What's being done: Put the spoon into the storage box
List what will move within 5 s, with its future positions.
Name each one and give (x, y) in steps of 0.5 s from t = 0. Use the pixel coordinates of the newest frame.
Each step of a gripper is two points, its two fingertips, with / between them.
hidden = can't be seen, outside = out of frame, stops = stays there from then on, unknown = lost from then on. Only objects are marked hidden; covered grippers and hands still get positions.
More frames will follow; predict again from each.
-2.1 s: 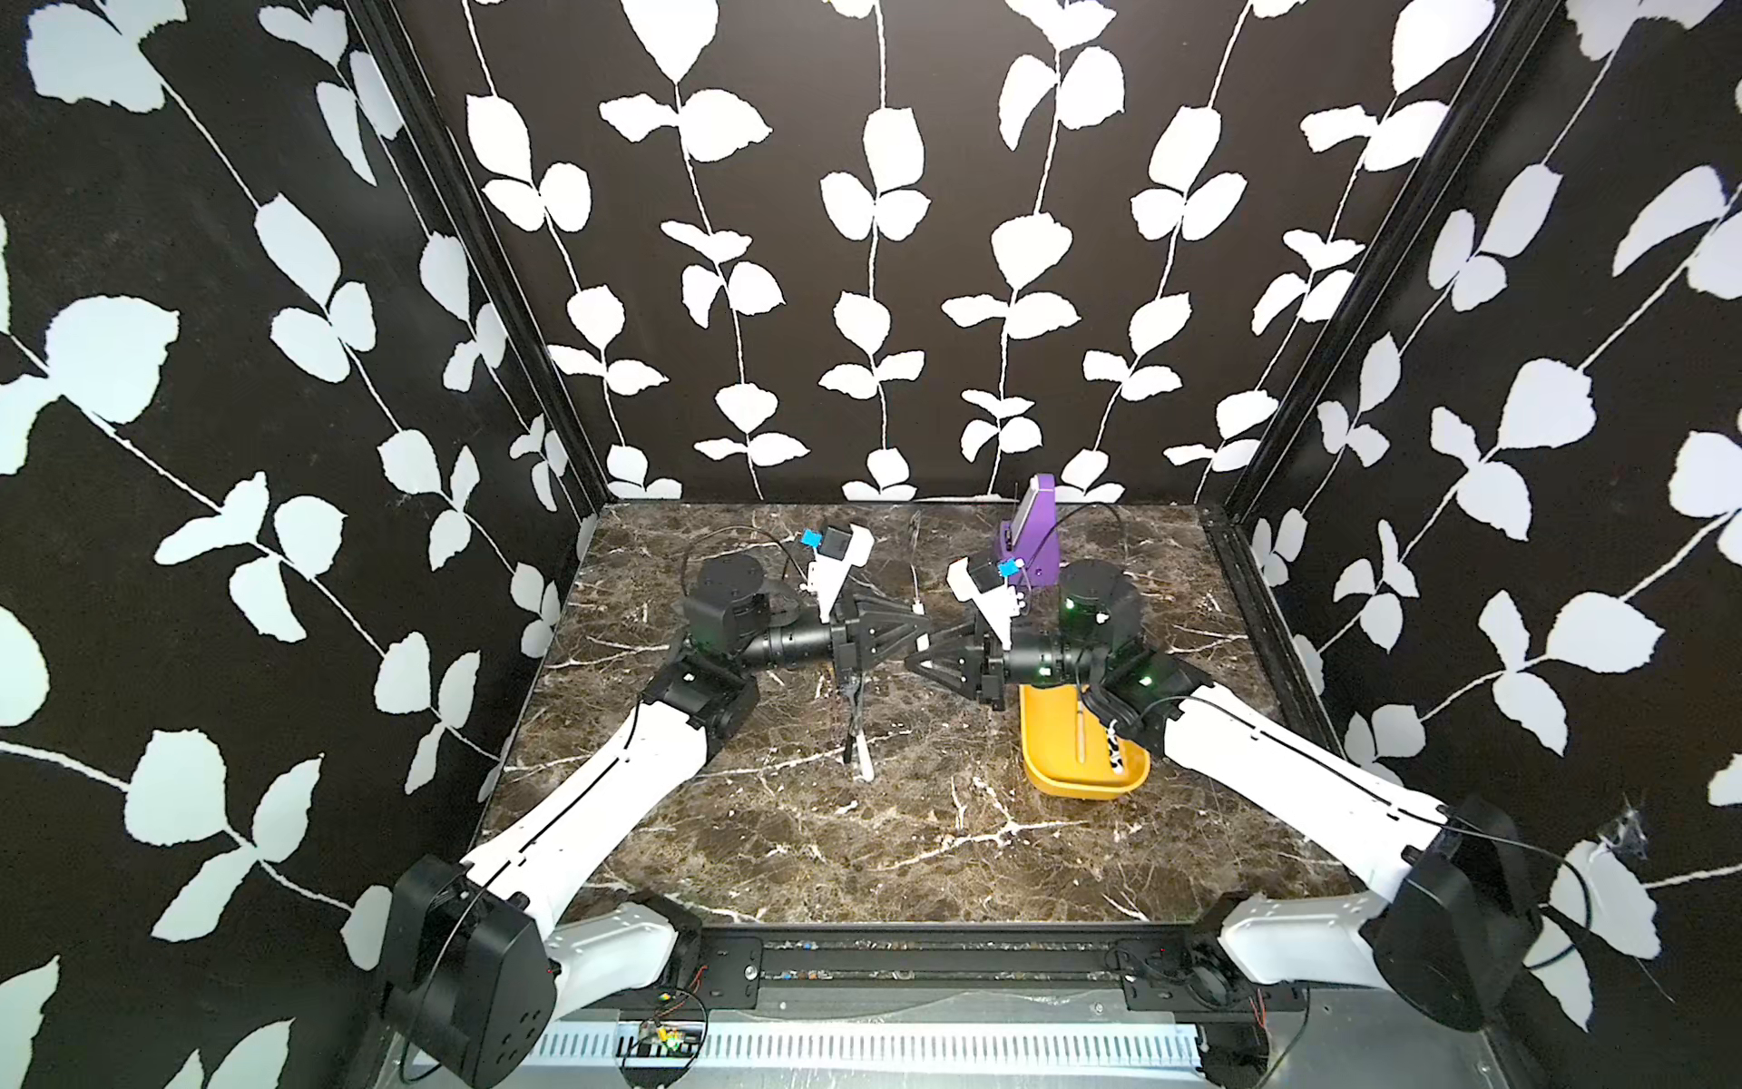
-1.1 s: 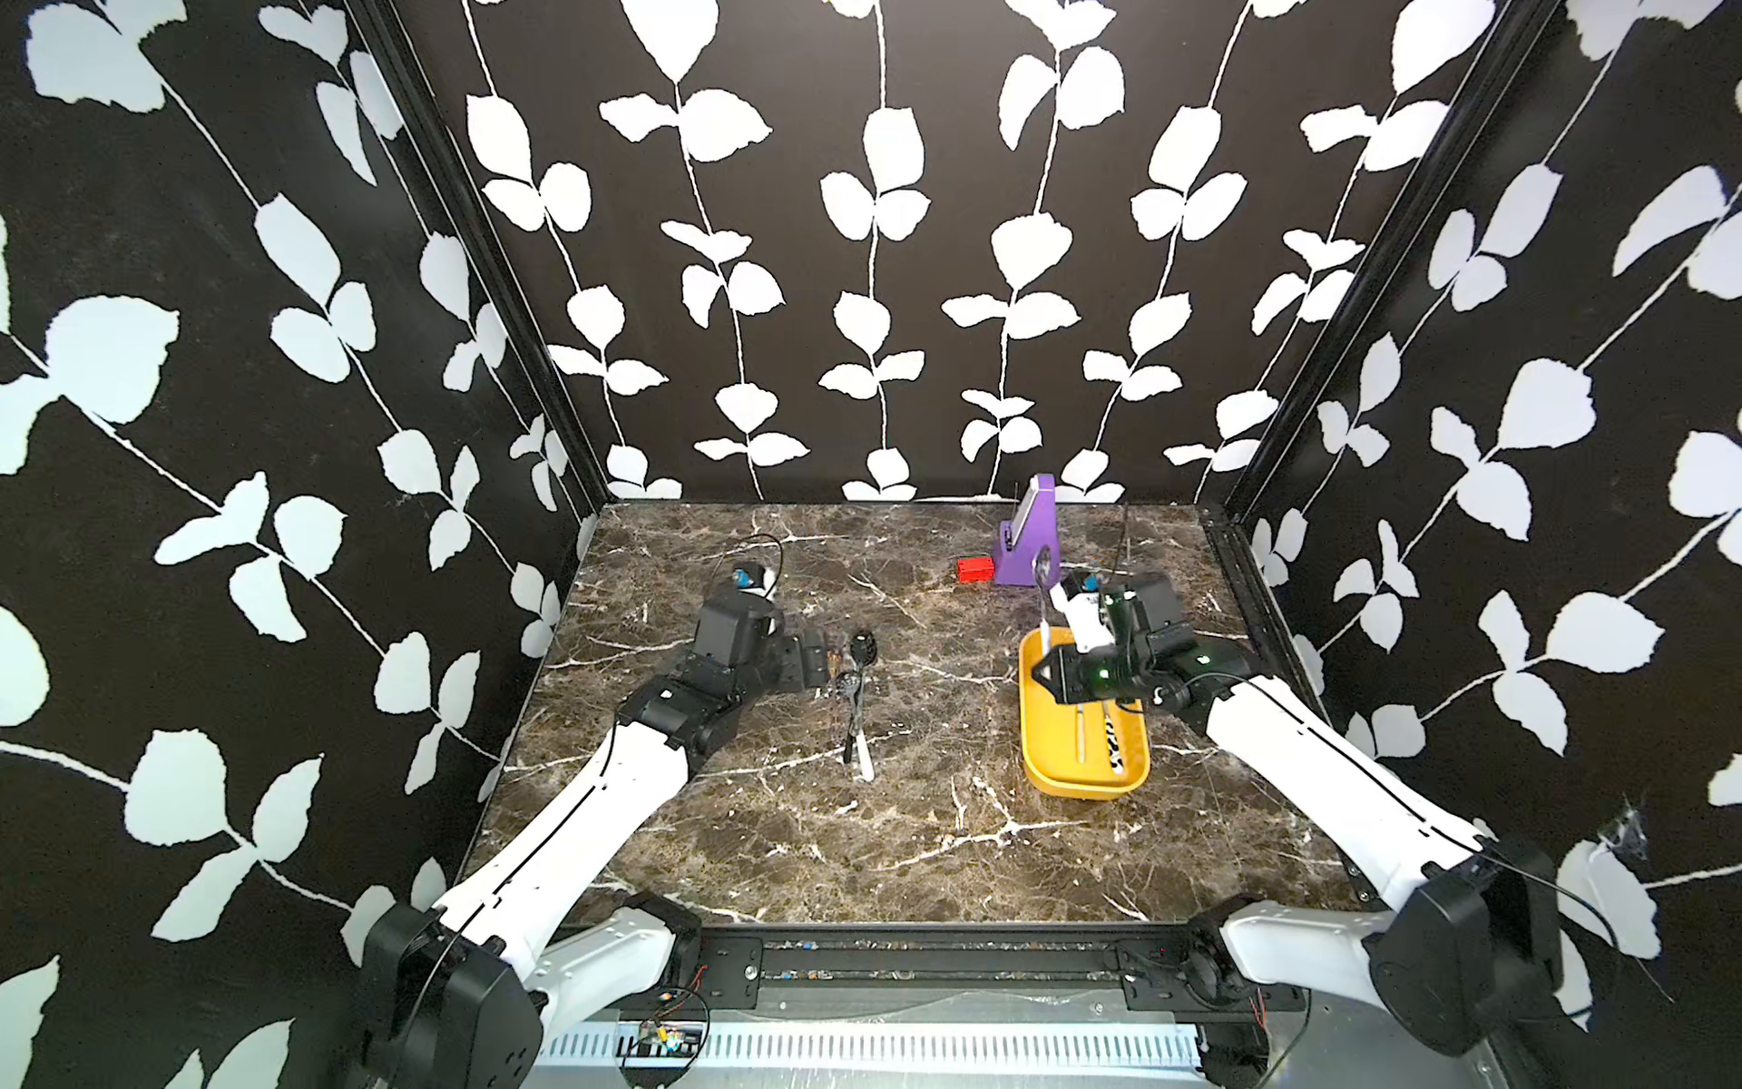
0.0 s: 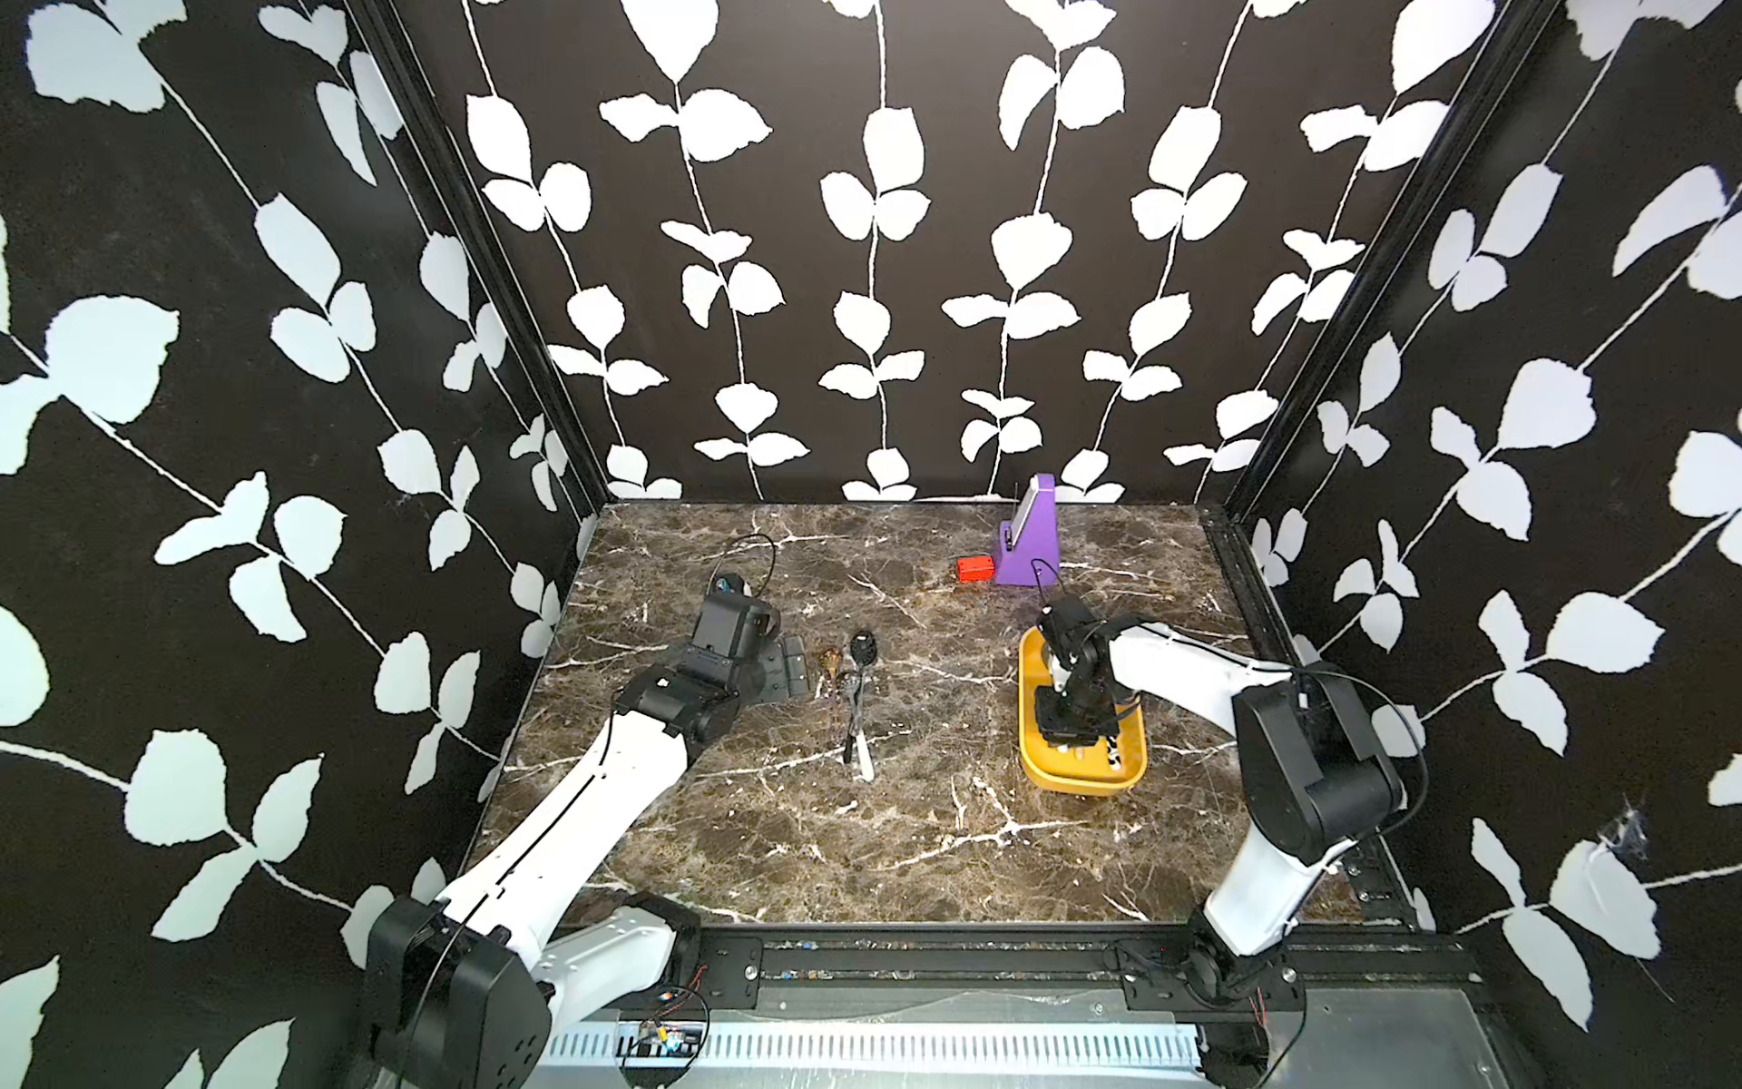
white-handled spoon: (857, 724) (857, 724) (857, 724) (857, 724) (859, 724) (860, 724) (858, 724) (851, 722) (852, 712) (865, 696) (936, 678)
robot's left gripper: (727, 668)/(797, 657) (736, 670)/(805, 660) (746, 675)/(810, 668) (796, 713)/(850, 712) (853, 747)/(888, 752) (846, 760)/(877, 767) (851, 761)/(873, 764) (847, 754)/(855, 755) (832, 741)/(840, 742) (858, 724)/(867, 725) (963, 699)/(972, 701)
robot's right gripper: (1053, 744)/(1061, 745) (1055, 744)/(1063, 745) (1053, 735)/(1071, 737) (1060, 674)/(1080, 677) (1049, 675)/(1069, 679) (1045, 674)/(1065, 678) (1042, 679)/(1062, 684) (1037, 685)/(1057, 689) (1037, 686)/(1057, 690) (1048, 681)/(1069, 686) (1103, 657)/(1123, 664)

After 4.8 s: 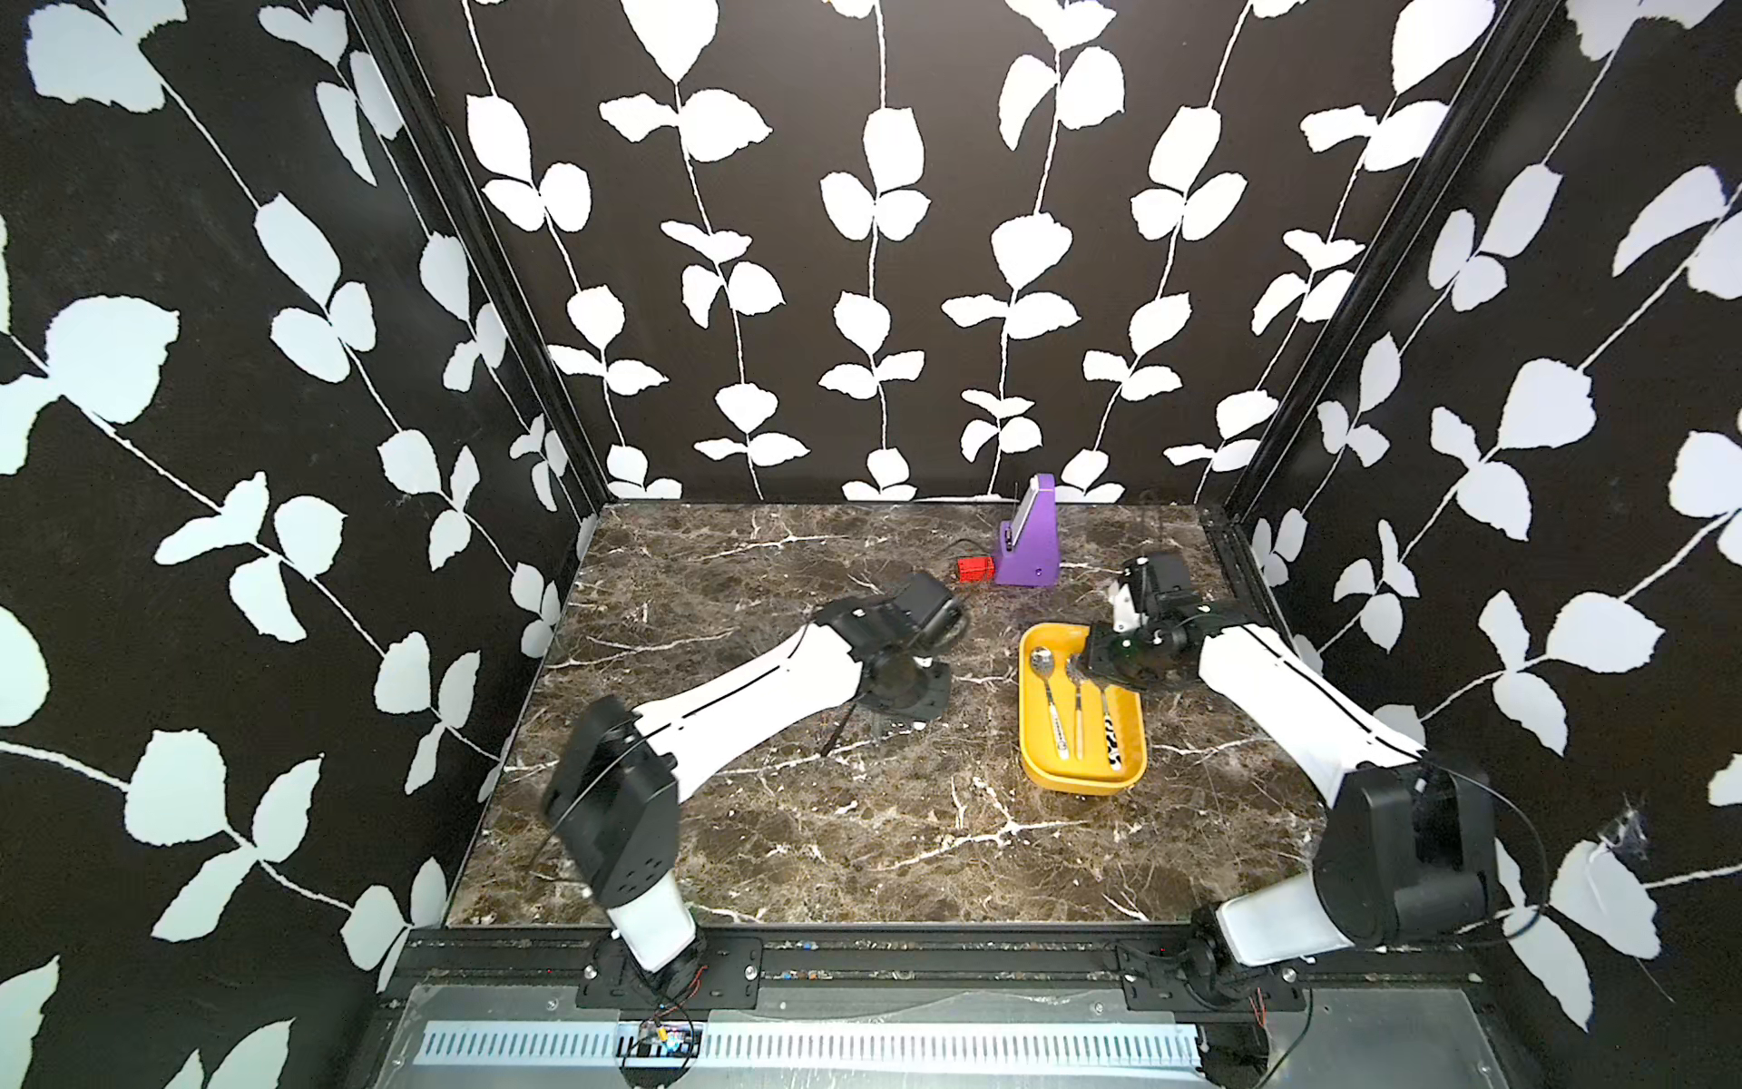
yellow storage box: (1081, 711) (1081, 711) (1062, 709) (1027, 705) (1017, 703) (1011, 702) stops
white-handled spoon: (1053, 702) (1053, 702) (1039, 701) (1009, 697) (1000, 695) (995, 694) stops
white-handled spoon: (912, 678) (971, 678) (995, 679) (988, 681) (986, 683) stops
cow-print handled spoon: (1111, 711) (1111, 711) (1095, 711) (1063, 711) (1052, 711) stops
slim silver spoon: (1078, 705) (1078, 705) (1062, 704) (1030, 702) (1022, 700) stops
robot's left gripper: (919, 704)/(928, 706) (1001, 702)/(1009, 705) (990, 703)/(998, 706) (972, 703)/(980, 707) (971, 702)/(978, 705) (962, 717)/(969, 721) (959, 715)/(970, 720) (957, 697)/(985, 708) (803, 642)/(846, 644) (733, 681)/(777, 677) (728, 698)/(772, 693)
robot's right gripper: (1079, 665)/(1099, 671) (1128, 667)/(1150, 675) (1106, 696)/(1127, 702) (1052, 705)/(1071, 708) (1067, 676)/(1090, 682) (1080, 675)/(1104, 682) (1079, 677)/(1103, 684) (1083, 673)/(1107, 680) (1030, 650)/(1053, 654) (896, 677)/(918, 674) (849, 684)/(872, 681)

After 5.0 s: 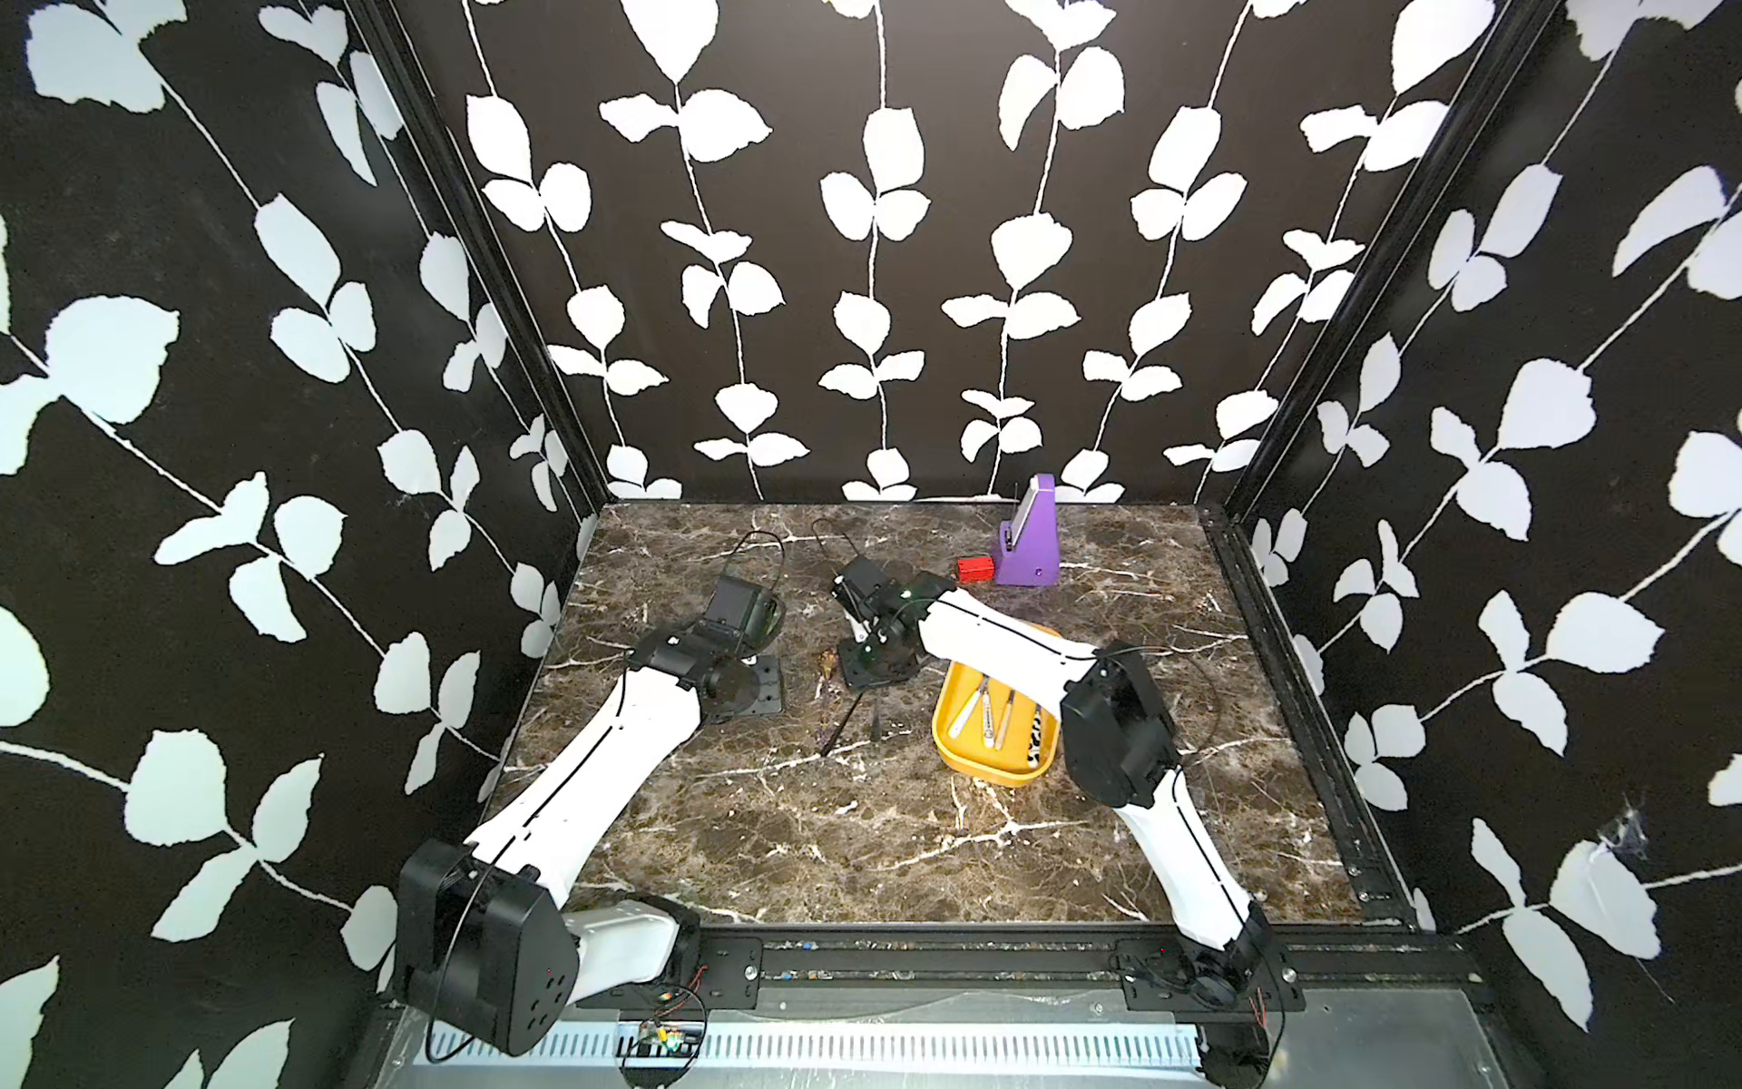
robot's left gripper: (728, 699)/(772, 693) (744, 700)/(785, 695) (775, 696)/(812, 691) (780, 696)/(815, 692) (780, 698)/(816, 693) (782, 698)/(817, 694) (782, 700)/(817, 696) (787, 701)/(821, 698) (788, 702)/(823, 699) (817, 695)/(850, 697) (833, 696)/(860, 704)
robot's right gripper: (847, 686)/(870, 682) (857, 685)/(879, 679) (984, 644)/(1008, 643) (985, 683)/(1003, 682) (978, 676)/(994, 677) (982, 677)/(988, 678) (985, 675)/(985, 675) (976, 664)/(976, 664) (975, 667)/(979, 669) (984, 640)/(996, 644) (989, 641)/(1002, 645)

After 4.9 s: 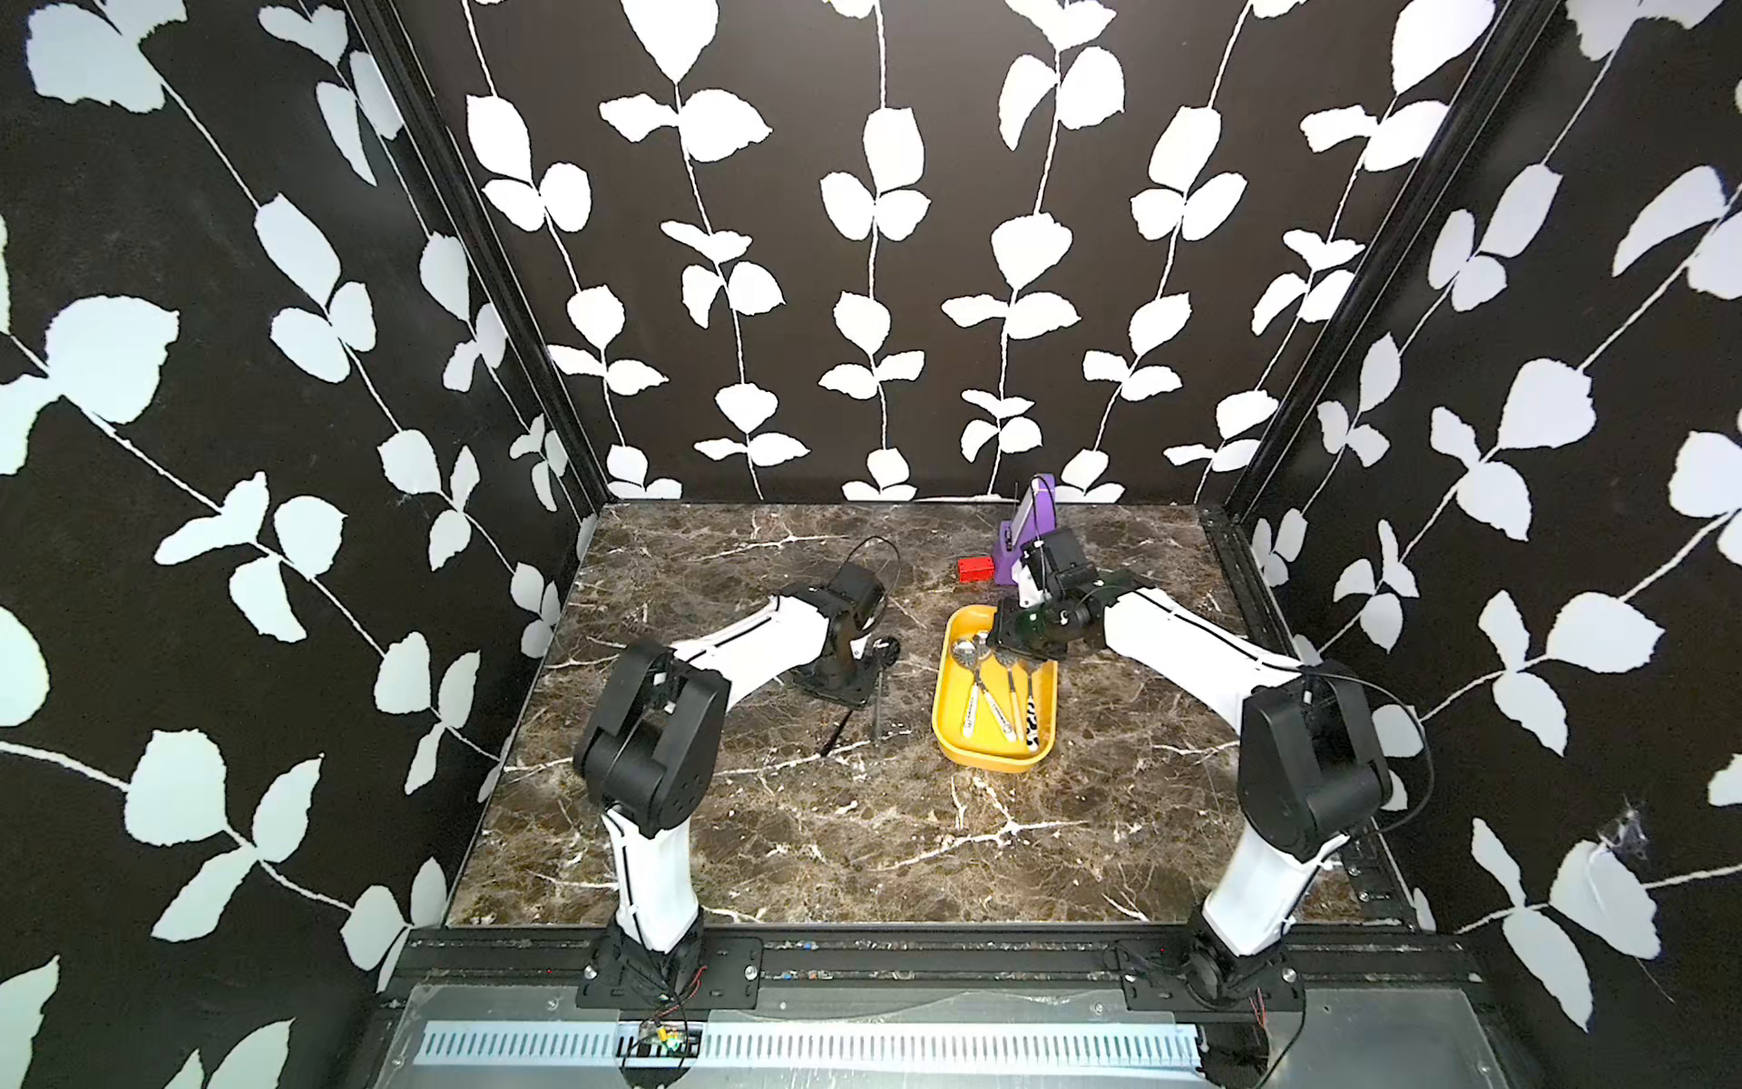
black spoon: (860, 697) (860, 697) (860, 699) (860, 700) (856, 680) (922, 668) (984, 670) (984, 682) stops
robot's left gripper: (834, 695)/(862, 703) (837, 698)/(860, 707) (855, 690)/(865, 693) (861, 690)/(862, 690) (858, 666)/(859, 666) (944, 615)/(945, 616) (989, 664)/(990, 664) (992, 670)/(993, 670) (984, 683)/(994, 684) (977, 640)/(1007, 645) (876, 588)/(914, 591)
robot's right gripper: (989, 642)/(1002, 645) (989, 641)/(1003, 645) (994, 642)/(1007, 646) (998, 639)/(1012, 644) (1007, 630)/(1020, 634) (1048, 640)/(1062, 646) (1074, 648)/(1087, 654) (1072, 649)/(1086, 656) (1072, 649)/(1086, 656) (1079, 654)/(1095, 661) (1052, 655)/(1069, 660)

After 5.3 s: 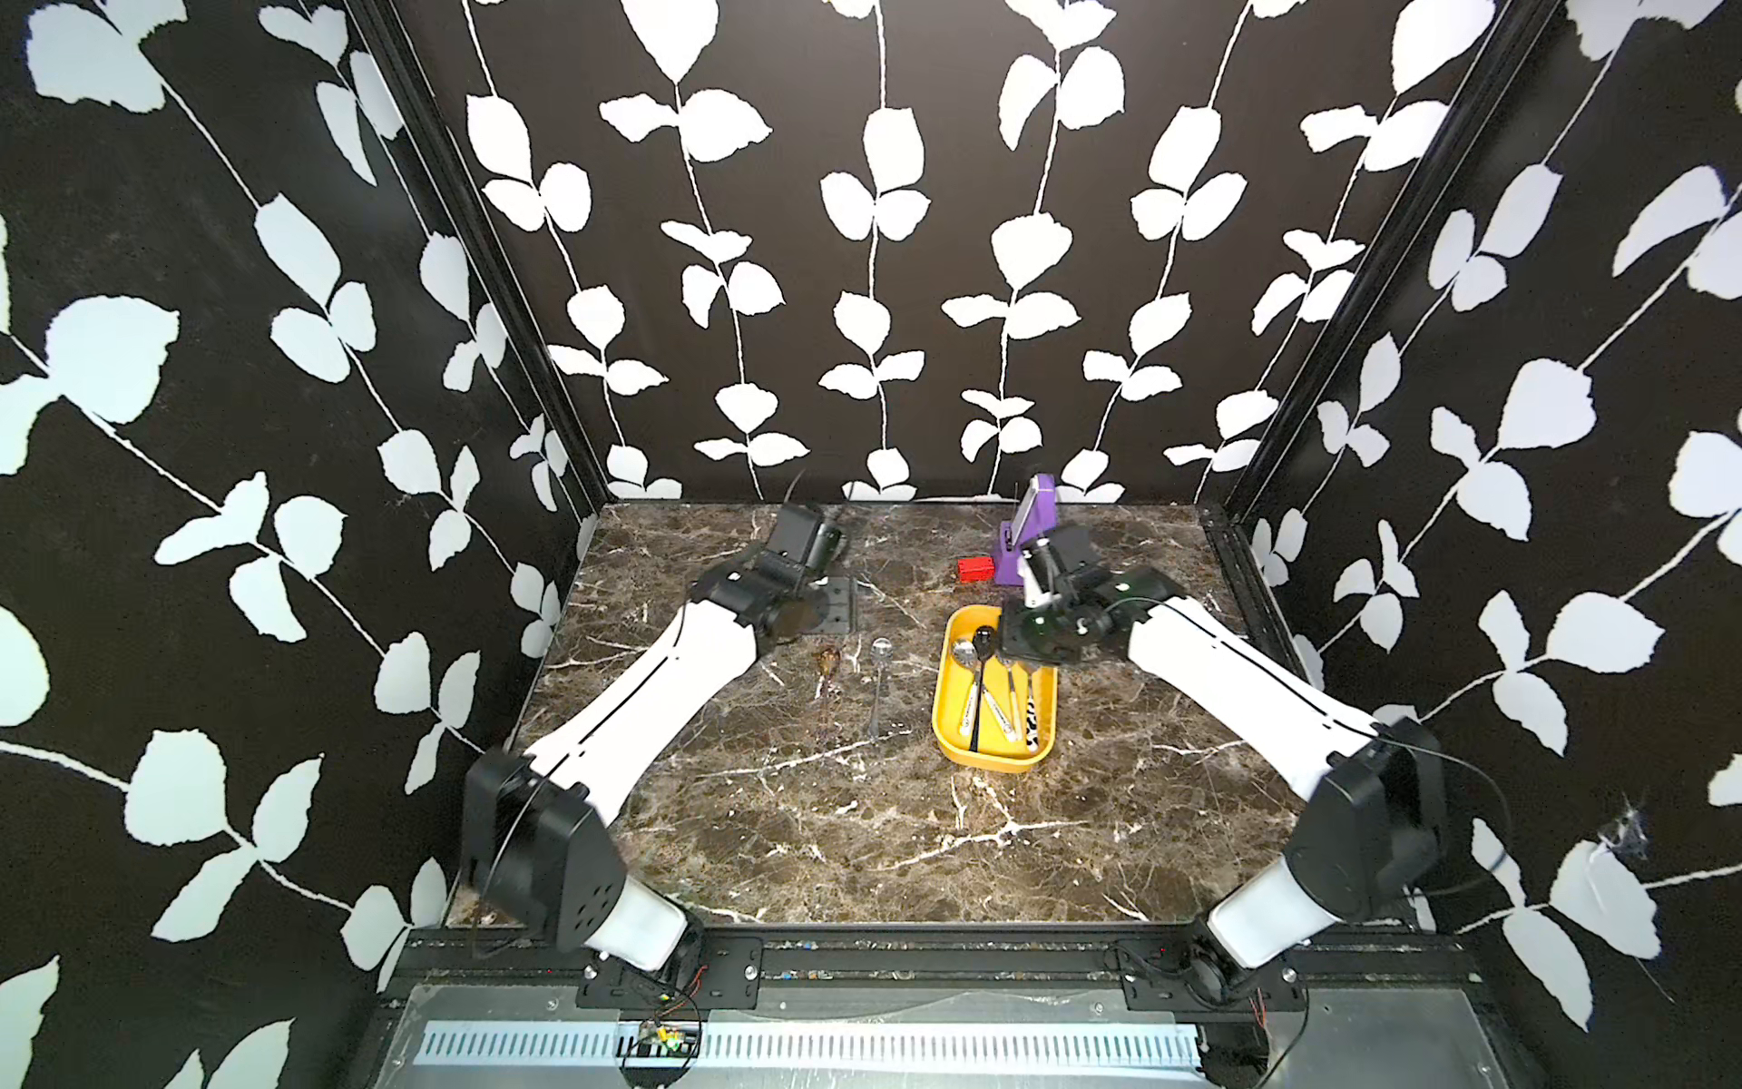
dark-handled steel spoon: (879, 689) (879, 689) (879, 689) (881, 688) (884, 686) (882, 677) (926, 659) (999, 649) (1004, 674) (1004, 692) (1004, 696)
robot's left gripper: (803, 604)/(849, 604) (746, 634)/(796, 629) (718, 663)/(769, 656) (709, 671)/(761, 663) (710, 673)/(762, 666) (711, 674)/(762, 667) (714, 678)/(765, 671) (728, 684)/(777, 677) (737, 687)/(784, 680) (743, 691)/(789, 684) (756, 703)/(800, 698)
robot's right gripper: (995, 643)/(1013, 646) (900, 665)/(919, 664) (876, 684)/(895, 681) (871, 688)/(887, 684) (884, 687)/(884, 687) (879, 681)/(879, 681) (894, 627)/(894, 627) (990, 643)/(990, 643) (1002, 672)/(1002, 672) (1005, 691)/(1005, 691) (997, 691)/(1009, 693)

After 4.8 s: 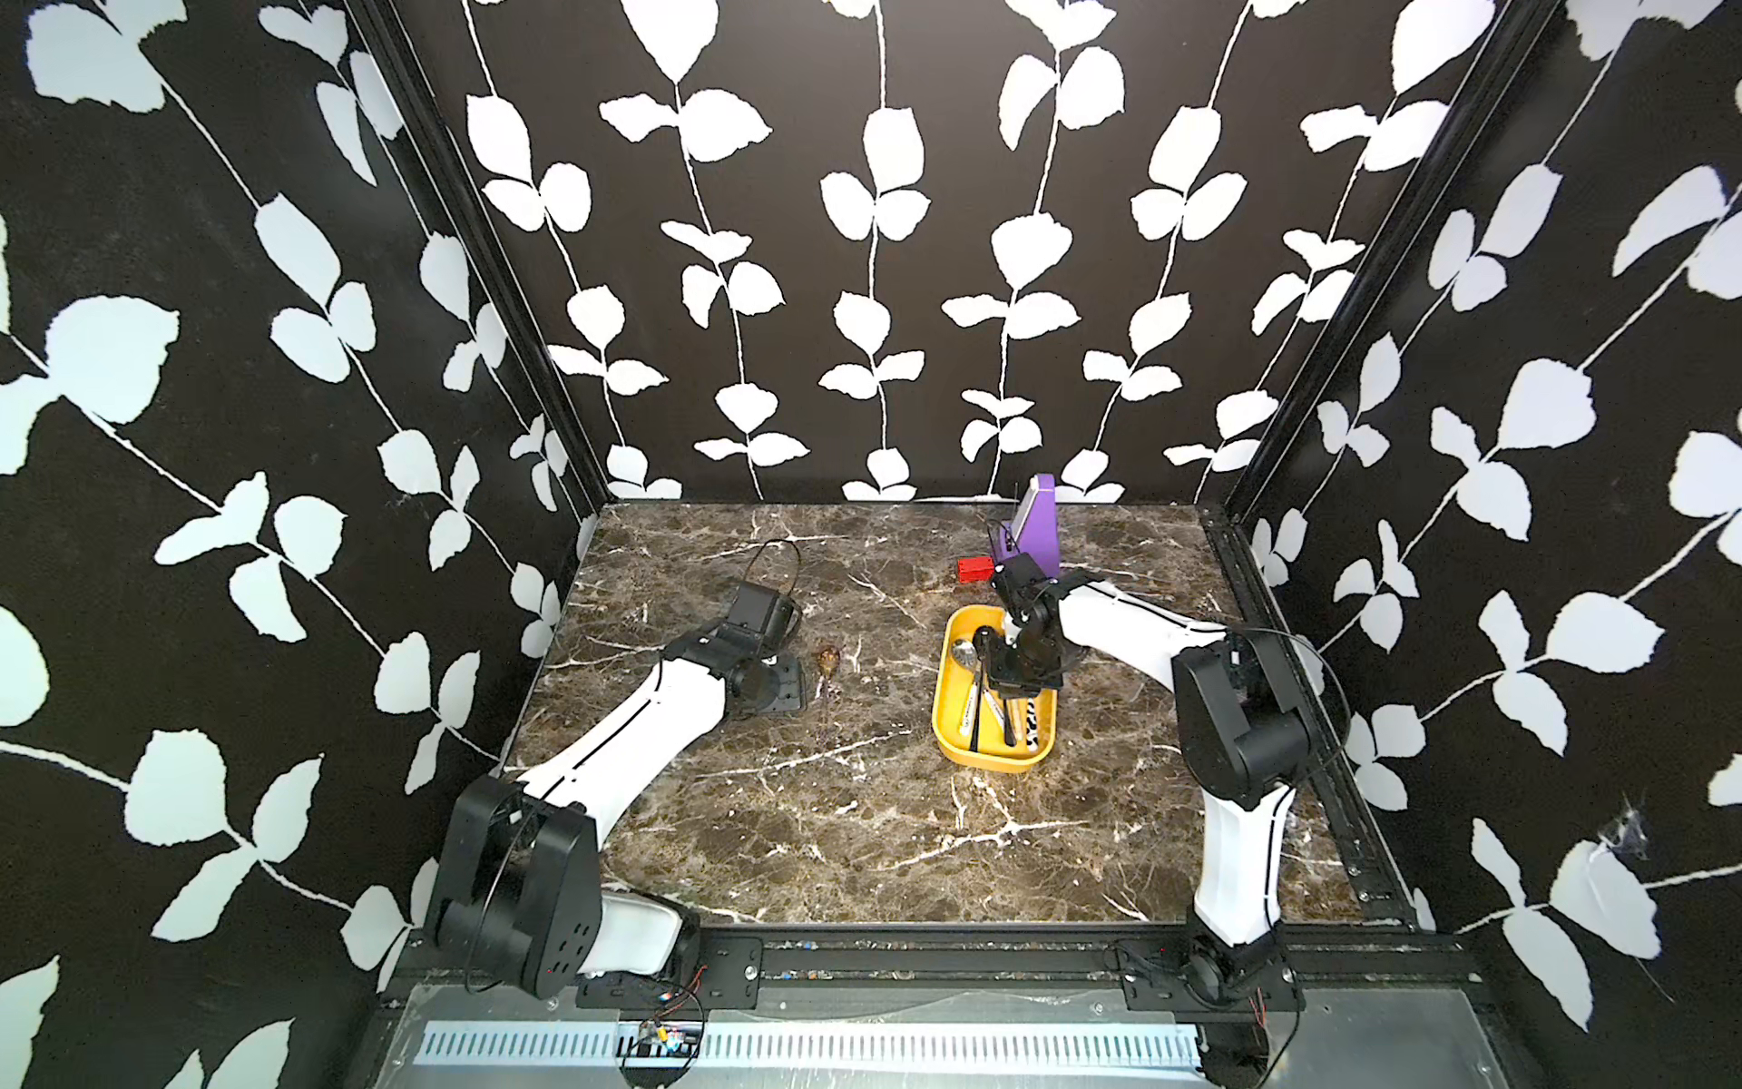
small copper spoon: (825, 672) (825, 672) hidden (825, 675) (829, 670) (857, 628) (898, 553) (896, 558) (923, 575) (973, 624) (1002, 689)
robot's left gripper: (749, 697)/(795, 691) (776, 696)/(818, 694) (805, 692)/(836, 695) (823, 690)/(830, 691) (830, 689)/(832, 689) (873, 613)/(875, 613) (902, 576)/(904, 575) (906, 579)/(907, 579) (893, 588)/(916, 581) (802, 612)/(847, 601) (786, 637)/(832, 628)
robot's right gripper: (1001, 695)/(1004, 696) (998, 647)/(1012, 649) (999, 644)/(1014, 646) (996, 648)/(1009, 650) (996, 650)/(1010, 653) (975, 629)/(993, 631) (904, 639)/(929, 626) (895, 633)/(906, 629) (908, 631)/(908, 631) (993, 638)/(993, 638) (1012, 696)/(1012, 696)

